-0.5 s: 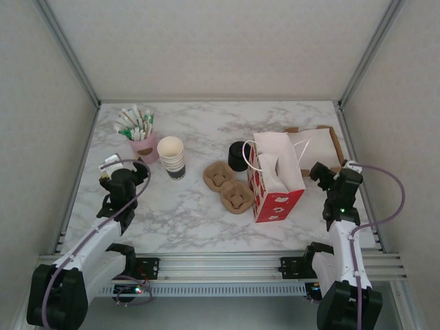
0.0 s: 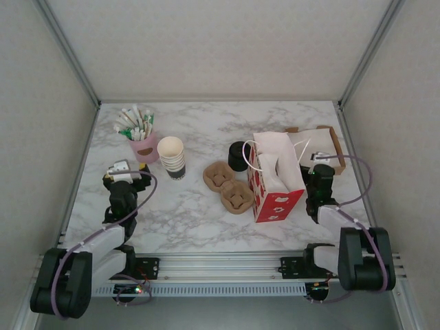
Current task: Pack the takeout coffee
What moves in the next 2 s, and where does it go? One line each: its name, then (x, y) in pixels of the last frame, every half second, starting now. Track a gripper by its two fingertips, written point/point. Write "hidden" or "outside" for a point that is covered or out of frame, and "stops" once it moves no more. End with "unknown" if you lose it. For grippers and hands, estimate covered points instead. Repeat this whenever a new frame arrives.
robot's left gripper: (114, 171)/(139, 164) (114, 166)/(138, 159) (119, 162)/(143, 157) (116, 159)/(140, 153) (116, 159)/(140, 153)
robot's right gripper: (297, 162)/(320, 167) (290, 163)/(313, 165) (288, 160)/(311, 162) stops

